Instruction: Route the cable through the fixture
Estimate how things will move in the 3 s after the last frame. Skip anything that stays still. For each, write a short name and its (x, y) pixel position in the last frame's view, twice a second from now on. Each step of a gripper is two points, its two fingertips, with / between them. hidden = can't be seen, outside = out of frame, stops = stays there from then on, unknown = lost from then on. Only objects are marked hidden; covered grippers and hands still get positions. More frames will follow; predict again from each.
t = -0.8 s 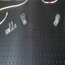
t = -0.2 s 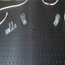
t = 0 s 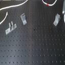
white cable with red band: (53, 4) (54, 7) (55, 9) (55, 12) (55, 11) (56, 10) (56, 11)
robot gripper: outside outside (56, 13)/(57, 12) (55, 15)/(56, 14) (56, 15)/(57, 14) (57, 15)/(58, 14) (56, 14)/(57, 13)

